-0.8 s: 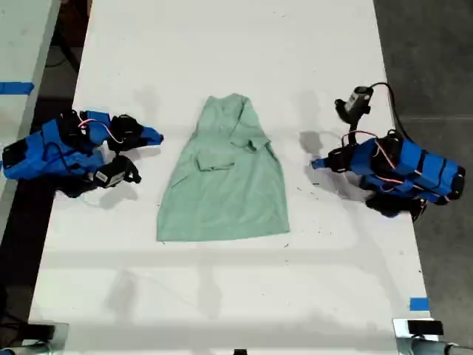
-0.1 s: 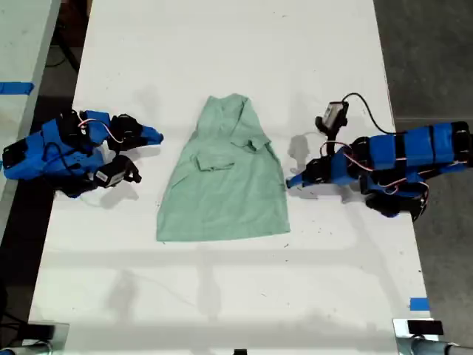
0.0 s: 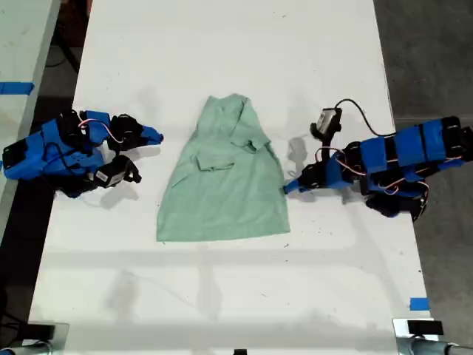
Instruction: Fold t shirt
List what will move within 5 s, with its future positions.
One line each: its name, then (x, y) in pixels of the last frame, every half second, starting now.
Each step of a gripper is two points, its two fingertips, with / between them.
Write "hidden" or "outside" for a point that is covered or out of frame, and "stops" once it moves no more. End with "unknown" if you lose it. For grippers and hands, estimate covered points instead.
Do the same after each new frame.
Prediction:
green t-shirt: (225, 181) (227, 180) (223, 180) (208, 184) stops
robot's right gripper: (301, 189)/(290, 188) (280, 197)/(277, 197) (264, 175)/(263, 175) (222, 201)/(220, 203) (218, 197)/(209, 204) (251, 190)/(242, 194) (263, 199)/(253, 202) (258, 191)/(251, 193) (276, 186)/(271, 186) (312, 186)/(311, 186) (315, 184)/(314, 184)

